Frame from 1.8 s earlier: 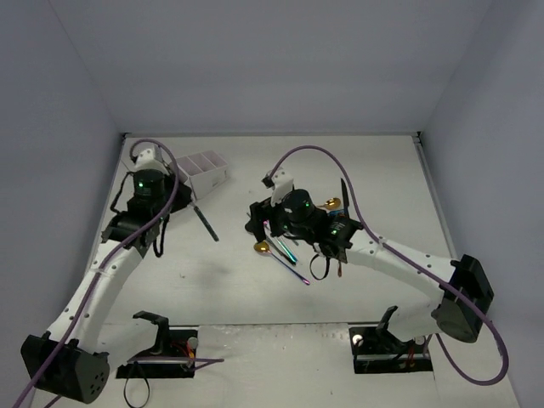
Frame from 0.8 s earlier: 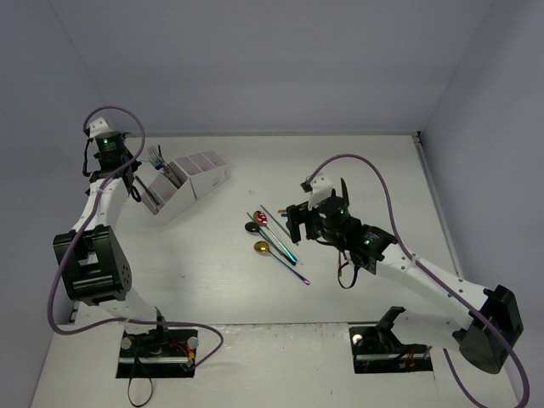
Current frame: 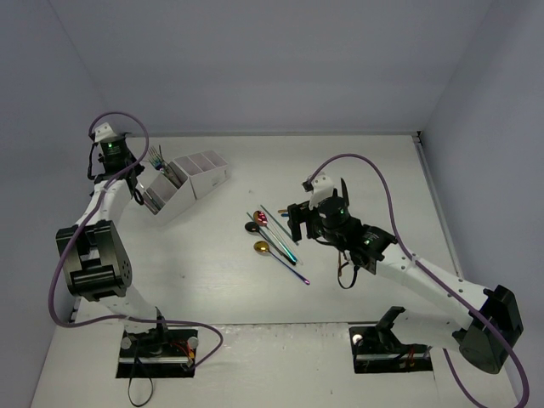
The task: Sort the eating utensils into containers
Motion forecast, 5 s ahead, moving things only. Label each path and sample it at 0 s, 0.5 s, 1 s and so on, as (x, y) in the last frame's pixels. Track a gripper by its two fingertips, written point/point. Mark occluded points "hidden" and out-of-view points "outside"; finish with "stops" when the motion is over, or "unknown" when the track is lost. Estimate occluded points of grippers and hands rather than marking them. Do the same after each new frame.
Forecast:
black knife: (345, 205) hidden hidden (345, 205) (345, 204) (354, 201) (349, 183) (290, 196) (265, 203) (257, 206) (209, 196)
robot's left gripper: (127, 170)/(133, 166) (104, 170)/(127, 154) (151, 202)/(178, 192) (159, 214)/(185, 206) (159, 215)/(186, 206) (163, 215)/(189, 207) (182, 211)/(206, 204) (234, 196)/(256, 193) (249, 190)/(264, 186) (257, 186)/(259, 186) (186, 179)/(189, 178)
robot's right gripper: (289, 222)/(315, 211) (325, 210)/(352, 212) (346, 211)/(361, 214) (345, 213)/(359, 215) (340, 208)/(351, 209) (355, 205)/(358, 205) (358, 193)/(362, 193) (287, 202)/(290, 200) (264, 208)/(267, 206) (260, 211)/(264, 209) (258, 217)/(279, 203)

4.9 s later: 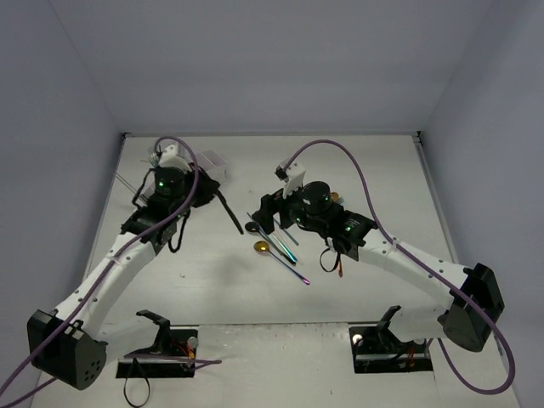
black knife: (222, 199) (157, 186) (138, 184) stops
blue fork: (313, 208) hidden hidden (313, 208) (313, 208) (313, 208) (313, 208) (313, 208) (314, 209) (322, 213) (316, 200)
robot's left gripper: (214, 183)/(216, 182) (121, 168)/(124, 166) (128, 172)/(130, 170) (129, 180)/(134, 176) (106, 179)/(126, 162) (171, 216)/(196, 210) (175, 217)/(200, 213) (176, 217)/(201, 213) (176, 216)/(201, 212) (177, 217)/(202, 213) (192, 205)/(214, 202)
robot's right gripper: (254, 215)/(275, 201) (275, 216)/(297, 204) (281, 217)/(304, 206) (284, 216)/(307, 207) (298, 211)/(324, 210) (302, 212)/(323, 217) (306, 202)/(321, 209) (310, 208)/(322, 214) (315, 209)/(320, 211) (329, 215)/(331, 216) (318, 193)/(321, 193)

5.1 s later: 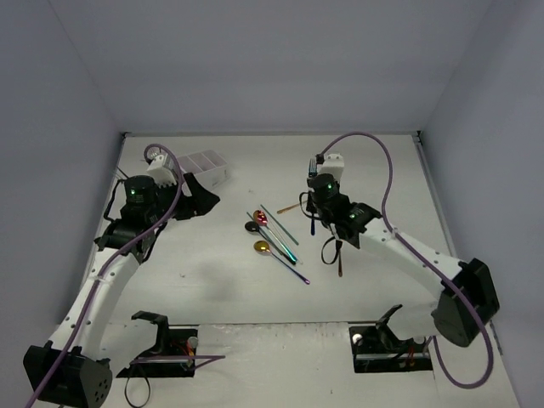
blue fork: (313, 196) (296, 201) (279, 206) (275, 206) (214, 177) (167, 165) (161, 162) (164, 165) stops
robot's left gripper: (197, 202)/(218, 198) (240, 186)/(259, 185) (257, 181)/(269, 181) (263, 177)/(266, 177) (182, 145)/(185, 144) (150, 142)/(153, 142) (139, 134)/(143, 134) (145, 136)/(149, 135) (145, 144)/(157, 142) (134, 150)/(161, 142) (166, 218)/(192, 215)
robot's right gripper: (312, 194)/(315, 194) (282, 198)/(284, 196) (275, 203)/(277, 202) (268, 209)/(281, 198) (283, 206)/(309, 193) (293, 209)/(320, 197) (293, 209)/(320, 198) (291, 212)/(318, 201) (301, 219)/(329, 213) (325, 224)/(352, 228) (331, 238)/(346, 240)

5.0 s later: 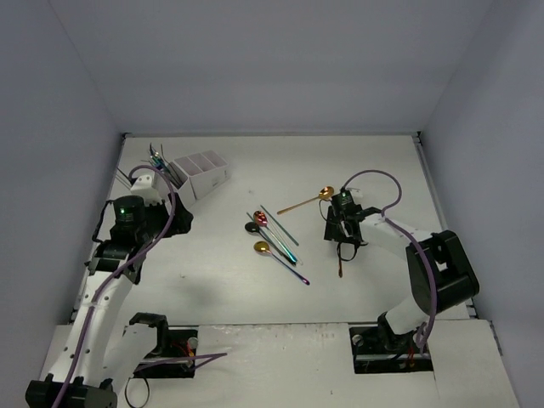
copper spoon: (338, 242) (336, 241) (298, 222) (282, 218) (276, 216) (230, 177) (186, 143) (184, 155) (187, 161) stops
robot's left gripper: (165, 218)/(191, 215) (172, 222)/(198, 221) (209, 212)/(233, 216) (247, 191)/(271, 198) (267, 191)/(270, 192) (231, 167)/(235, 168) (163, 110)/(167, 110) (174, 133)/(177, 133) (173, 142)/(188, 145) (181, 137)/(213, 143) (175, 213)/(204, 219)
robot's right gripper: (331, 237)/(346, 240) (336, 235)/(338, 235) (298, 217)/(301, 216) (275, 211)/(277, 210) (272, 211)/(274, 209) (266, 211)/(290, 196) (282, 215)/(309, 202) (286, 219)/(313, 207) (293, 218)/(321, 212) (307, 204)/(333, 209) (302, 194)/(322, 201)

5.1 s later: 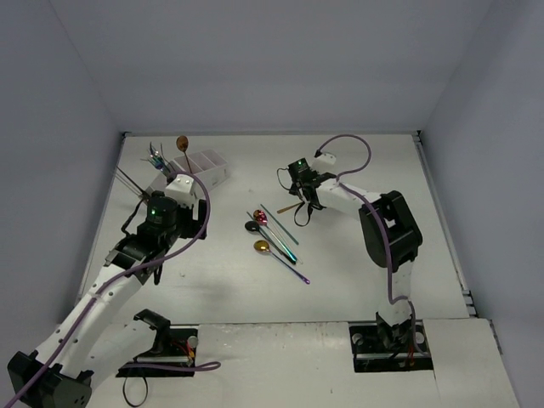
gold spoon: (309, 201) (309, 201) (322, 210) (300, 210) (292, 211) (286, 209) (260, 187) (186, 134) (183, 143) (181, 143) (176, 139)
robot's left gripper: (175, 213)/(204, 219) (172, 212)/(202, 218) (180, 211)/(209, 217) (229, 200)/(252, 205) (258, 190)/(279, 193) (277, 187)/(280, 187) (256, 173)/(260, 173) (168, 111)/(171, 110) (176, 136)/(179, 136) (169, 120)/(173, 120) (161, 113)/(165, 113)
robot's right gripper: (301, 192)/(321, 200) (309, 198)/(317, 201) (322, 208)/(324, 208) (302, 195)/(304, 194) (284, 205)/(287, 204) (282, 203)/(284, 202) (270, 208)/(293, 191) (275, 215)/(300, 198) (277, 220)/(301, 204) (278, 225)/(302, 210) (278, 225)/(302, 210)

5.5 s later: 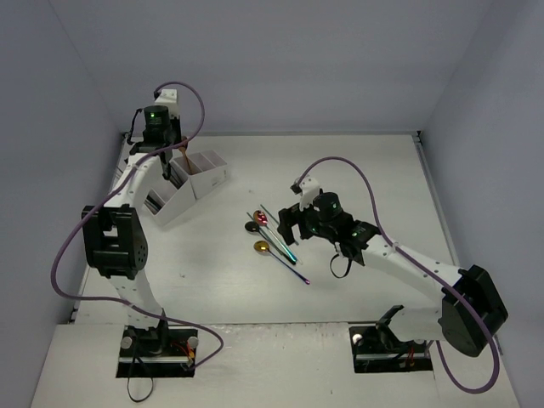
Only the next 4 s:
iridescent spoon with gold bowl: (280, 261) (280, 261) (280, 261) (280, 261) (272, 262) (247, 246) (249, 233) (251, 228) (250, 221)
robot's left gripper: (174, 136)/(177, 136) (163, 141)/(184, 140) (170, 181)/(196, 180) (177, 216)/(202, 215) (184, 219)/(207, 218) (201, 222)/(221, 218) (218, 211)/(230, 206) (235, 200)/(237, 199) (234, 197)/(235, 195)
robot's right gripper: (278, 230)/(302, 215) (278, 239)/(300, 225) (274, 258)/(283, 250) (276, 264)/(282, 258) (272, 265)/(273, 263) (245, 247)/(247, 245) (247, 234)/(249, 231) (247, 229)/(249, 227) (239, 232)/(258, 209)

